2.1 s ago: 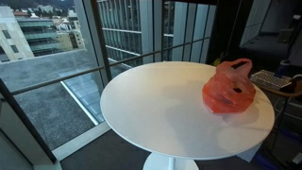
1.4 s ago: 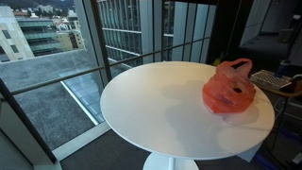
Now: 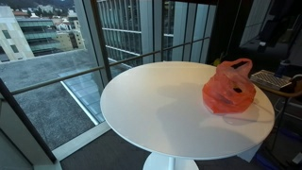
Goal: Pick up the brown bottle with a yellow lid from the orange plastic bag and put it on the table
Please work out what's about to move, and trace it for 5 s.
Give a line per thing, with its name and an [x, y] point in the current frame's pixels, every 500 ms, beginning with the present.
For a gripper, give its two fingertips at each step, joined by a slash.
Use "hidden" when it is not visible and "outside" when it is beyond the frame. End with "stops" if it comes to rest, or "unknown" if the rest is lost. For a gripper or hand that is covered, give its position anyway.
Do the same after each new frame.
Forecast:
gripper: [271, 48]/[261, 53] [269, 50]/[259, 55] [256, 61]/[247, 65] [249, 74]/[241, 79] [244, 80]/[236, 85] [240, 78]/[231, 83] [241, 78]/[230, 82] [244, 81]/[229, 85] [240, 84]/[224, 87] [236, 88]/[221, 91] [231, 89]/[222, 91]

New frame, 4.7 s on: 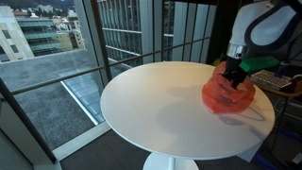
brown bottle with yellow lid: [230, 85] [230, 80] [231, 74] [232, 71] [233, 68] [232, 76] [231, 84] [229, 93] [225, 106] [222, 116] [219, 119]
gripper: [233, 90]/[222, 93] [231, 86]/[222, 88] [234, 78]/[225, 80] [241, 69]/[232, 71] [241, 70]/[236, 74] [245, 72]/[243, 76] [242, 78]/[240, 83] [232, 96]/[230, 102] [227, 110]/[225, 117] [224, 116]/[222, 123] [224, 114]/[221, 124]

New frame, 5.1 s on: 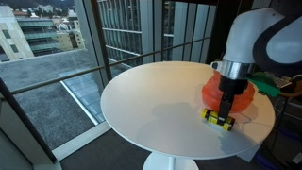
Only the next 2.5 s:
gripper: [224, 112]/[220, 123] [223, 106]/[218, 116] [226, 93]/[219, 99] [235, 75]/[224, 77] [252, 59]/[239, 60] [268, 43]/[254, 45]

